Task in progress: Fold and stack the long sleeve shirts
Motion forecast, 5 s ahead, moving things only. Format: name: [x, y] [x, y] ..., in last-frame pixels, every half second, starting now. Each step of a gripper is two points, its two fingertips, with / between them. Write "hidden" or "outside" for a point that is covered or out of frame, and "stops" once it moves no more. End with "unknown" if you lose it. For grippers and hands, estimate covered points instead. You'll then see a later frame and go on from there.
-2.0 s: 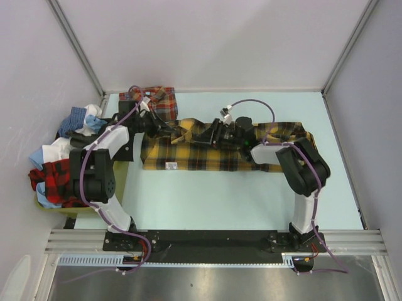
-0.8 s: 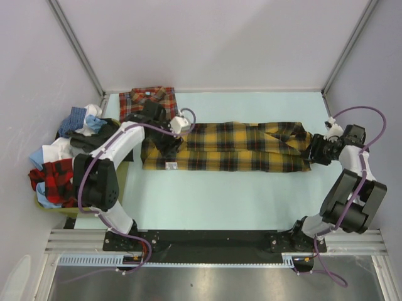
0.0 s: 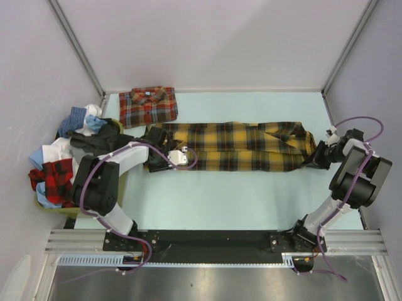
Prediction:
yellow plaid long sleeve shirt: [229, 147] [230, 146] [231, 146] [231, 146] [231, 146] [231, 146] [231, 147] [231, 148] [230, 153] [235, 157] [235, 157]
robot's left gripper: [158, 165]/[158, 171] [161, 164]/[162, 175] [166, 144]/[170, 155] [163, 148]/[168, 158] [163, 153]/[168, 163] [159, 158]/[164, 169] [156, 164]/[161, 175] [155, 171]/[155, 171] [159, 181]/[159, 181] [176, 168]/[177, 176] [172, 149]/[176, 155]
robot's right gripper: [303, 164]/[303, 164] [308, 150]/[316, 151] [291, 150]/[292, 149] [290, 142]/[300, 140] [310, 152]/[320, 151] [303, 154]/[309, 151] [302, 157]/[305, 155] [311, 156]/[311, 156] [309, 163]/[309, 163] [311, 146]/[322, 144] [308, 151]/[319, 157]

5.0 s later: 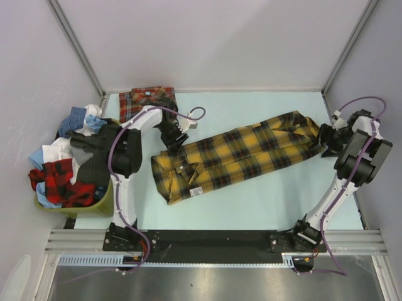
yellow plaid long sleeve shirt: [235, 157] [225, 165] [219, 167] [223, 165] [227, 165] [229, 166] [229, 166] [229, 166] [230, 165] [230, 163] [230, 161]
robot's left gripper: [173, 148]/[177, 154] [165, 173]/[165, 173] [167, 201]/[167, 201] [180, 204]/[180, 204] [198, 213]/[199, 214] [197, 171]/[201, 181] [199, 166]/[198, 188] [195, 213]/[183, 230] [202, 216]/[189, 231] [196, 224]/[196, 224] [200, 213]/[200, 213]
robot's right gripper: [309, 150]/[321, 156] [298, 145]/[299, 146] [270, 122]/[270, 122] [259, 110]/[259, 110] [258, 107]/[262, 108] [280, 103]/[296, 99] [251, 189]/[252, 166] [258, 227]/[249, 214] [254, 234]/[248, 229] [249, 228]/[249, 228] [246, 217]/[246, 217]

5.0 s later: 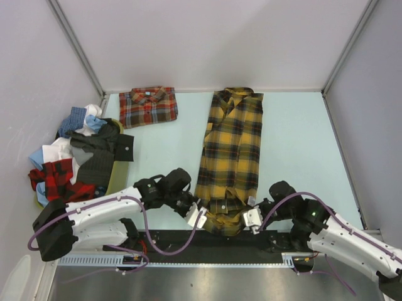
yellow plaid long sleeve shirt: [231, 161] [231, 147] [232, 133] stops
robot's left gripper: [200, 210]/[200, 210] [214, 154]/[214, 154] [214, 134]/[214, 134] [211, 125]/[213, 130] [189, 118]/[197, 123] [213, 166]/[217, 166] [203, 165]/[207, 163] [231, 156]/[234, 157] [215, 159]/[218, 157] [221, 139]/[225, 138] [211, 137]/[217, 136]
robot's right gripper: [245, 215]/[245, 215] [255, 161]/[255, 161] [253, 139]/[253, 139] [255, 135]/[258, 129] [242, 128]/[253, 119] [229, 164]/[237, 167] [236, 161]/[242, 168] [234, 154]/[236, 155] [238, 151]/[240, 153] [242, 135]/[245, 136] [239, 123]/[247, 127]

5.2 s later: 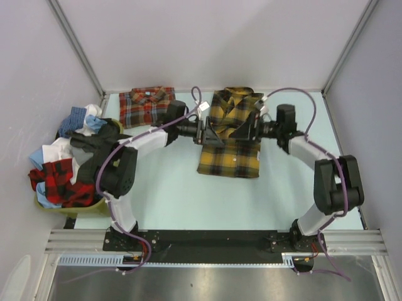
yellow plaid long sleeve shirt: [232, 134] [232, 134] [232, 134] [232, 134] [232, 134] [232, 134] [232, 139] [233, 152] [233, 159] [233, 152] [231, 153]
robot's left gripper: [218, 146]/[224, 146] [217, 173]/[223, 165] [226, 148]/[233, 144] [213, 149]/[220, 145] [214, 167]/[216, 175] [223, 173]/[222, 182] [222, 175]/[222, 175] [222, 193]/[222, 193] [227, 180]/[227, 180] [230, 141]/[230, 141] [230, 144]/[230, 144]
robot's right gripper: [229, 136]/[236, 141] [229, 157]/[233, 169] [237, 130]/[241, 139] [243, 130]/[248, 139] [229, 133]/[236, 132] [232, 140]/[235, 140] [231, 142]/[234, 142] [231, 145]/[233, 144] [239, 128]/[242, 127] [246, 122]/[249, 122] [235, 140]/[237, 141]

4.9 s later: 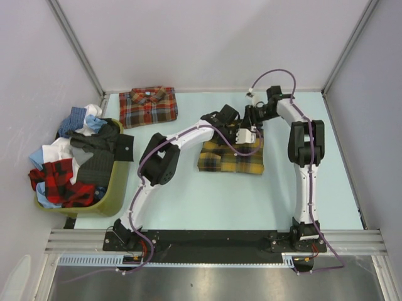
yellow plaid long sleeve shirt: [232, 148] [230, 169] [229, 188] [228, 185] [226, 180] [224, 173] [225, 170] stops
robot's left gripper: [230, 142]/[230, 143] [226, 161]/[226, 161] [222, 180]/[222, 180] [219, 165]/[219, 165] [219, 156]/[219, 156] [220, 149]/[220, 149] [222, 144]/[222, 144] [215, 127]/[219, 135] [216, 148]/[223, 150] [209, 156]/[216, 154] [208, 186]/[214, 182]
robot's right gripper: [238, 132]/[240, 132] [231, 157]/[233, 157] [233, 158]/[235, 158] [226, 143]/[228, 142] [225, 148]/[227, 147] [227, 148]/[229, 147] [230, 143]/[232, 142] [249, 125]/[253, 125] [236, 146]/[239, 150] [238, 142]/[242, 146] [227, 179]/[230, 183]

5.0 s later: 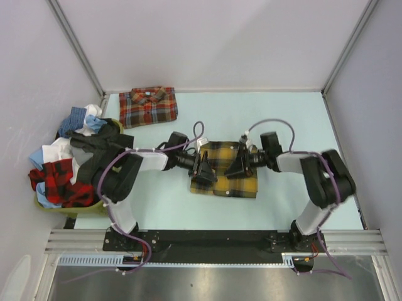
robot's left gripper: [211, 182]/[217, 180] [202, 186]/[208, 185] [202, 192]/[207, 188] [221, 143]/[226, 143] [211, 152]/[217, 146] [221, 145]/[227, 139] [206, 152]/[214, 145] [178, 141]/[192, 137] [167, 160]/[182, 158] [175, 154]/[186, 152] [198, 135]/[203, 139]
robot's right gripper: [225, 173]/[228, 176] [228, 174]/[231, 177] [233, 180]/[236, 184] [235, 147]/[237, 149] [238, 138]/[242, 149] [227, 134]/[230, 146] [227, 133]/[231, 144] [208, 169]/[210, 168] [203, 202]/[205, 192] [226, 191]/[229, 181] [251, 186]/[257, 178]

